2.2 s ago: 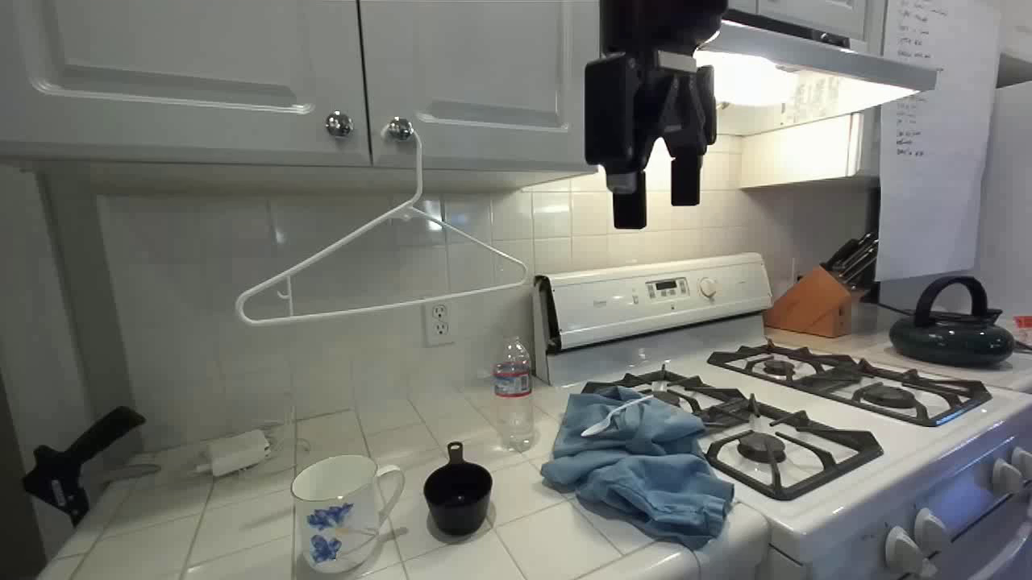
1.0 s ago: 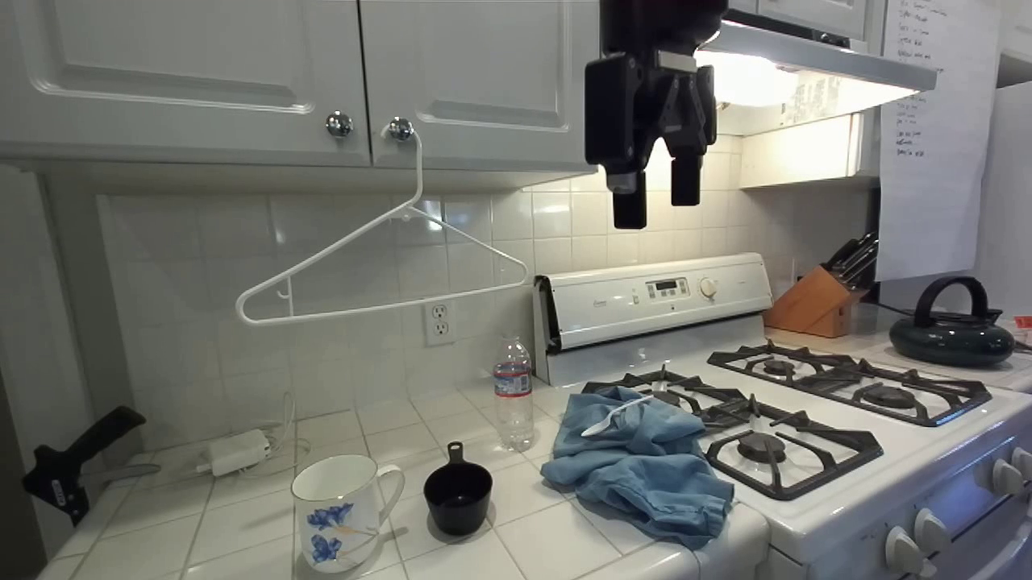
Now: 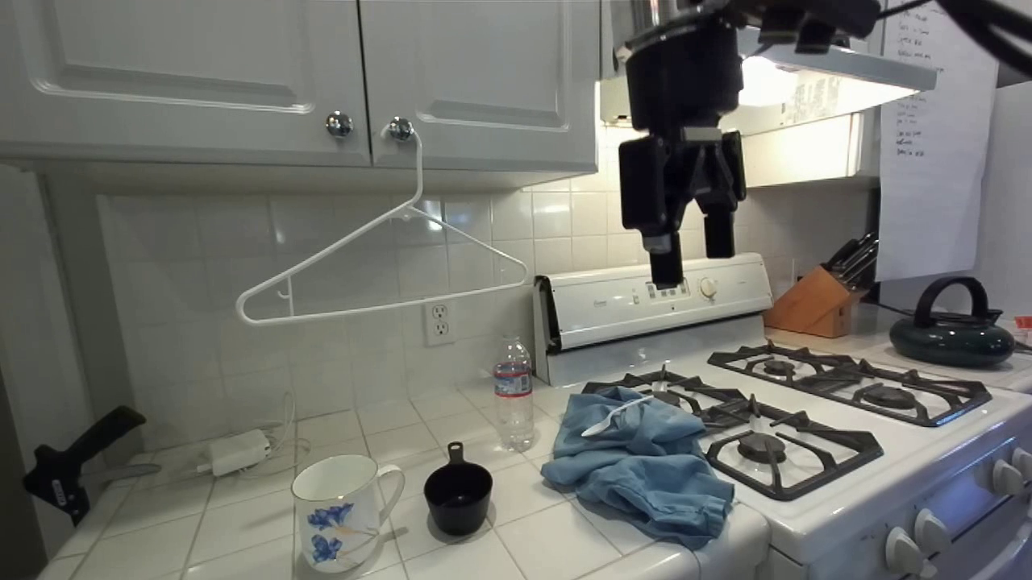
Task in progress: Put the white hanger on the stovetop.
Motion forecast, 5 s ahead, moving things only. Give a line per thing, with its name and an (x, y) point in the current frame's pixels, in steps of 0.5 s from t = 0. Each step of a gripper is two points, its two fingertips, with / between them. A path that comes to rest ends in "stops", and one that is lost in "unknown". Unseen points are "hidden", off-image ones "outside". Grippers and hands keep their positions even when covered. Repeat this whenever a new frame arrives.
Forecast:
gripper: (717, 256)/(667, 281) (791, 320)/(734, 346) (814, 330)/(745, 354) (783, 295)/(704, 301) (716, 227)/(651, 220) (620, 210)/(565, 199) (549, 242)/(488, 238) (554, 241)/(492, 238) (551, 242)/(488, 239) (494, 215)/(426, 205) (460, 180)/(394, 173)

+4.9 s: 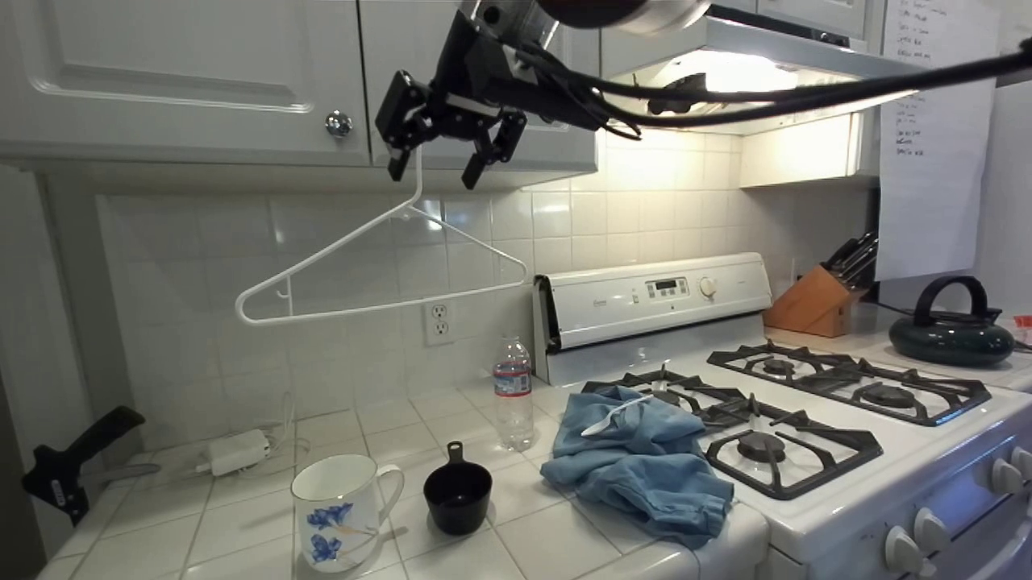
white plastic hanger: (385, 250) (385, 250) (385, 250) (385, 250) (385, 250) (385, 250) (385, 250) (385, 250) (395, 244) (406, 238) (428, 228)
gripper: (465, 184)/(397, 176) (483, 180)/(420, 177) (465, 176)/(398, 173) (468, 198)/(403, 201) (460, 163)/(397, 170) (459, 194)/(400, 205) (451, 189)/(390, 195) (444, 186)/(387, 189) (420, 192)/(396, 193) (424, 179)/(418, 179) (451, 176)/(445, 176)

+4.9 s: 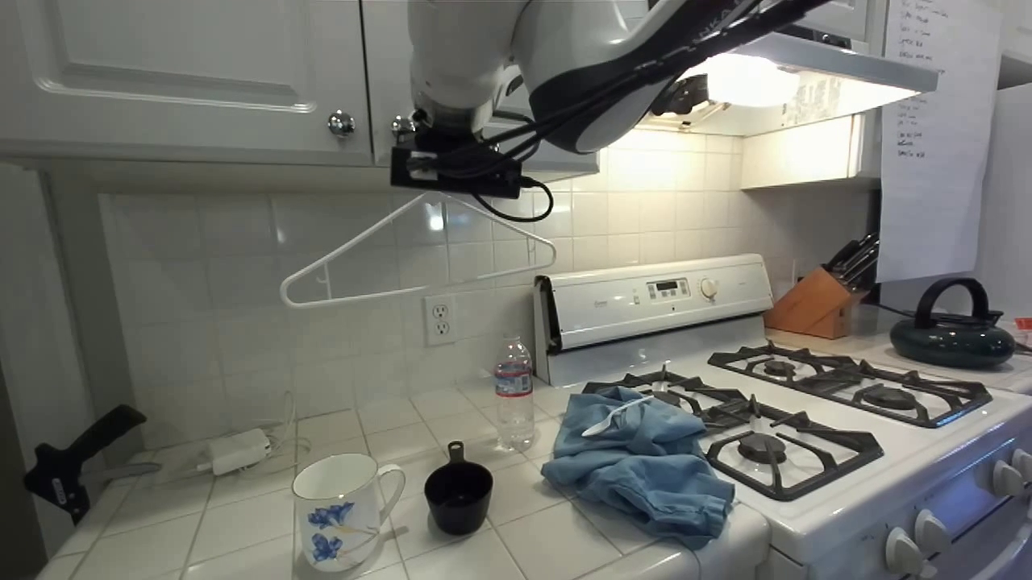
white plastic hanger: (421, 229) (471, 223) (507, 249) (551, 300) (626, 323) (696, 350) (766, 376) (799, 396) (800, 414) (811, 459) (811, 461)
gripper: (445, 177)/(439, 177) (503, 163)/(497, 162) (527, 180)/(521, 179) (551, 281)/(545, 280) (638, 240)/(632, 241) (704, 272)/(699, 275) (745, 322)/(740, 324) (778, 350)/(772, 353) (772, 366)/(767, 368) (782, 394)/(761, 401) (727, 332)/(682, 344)

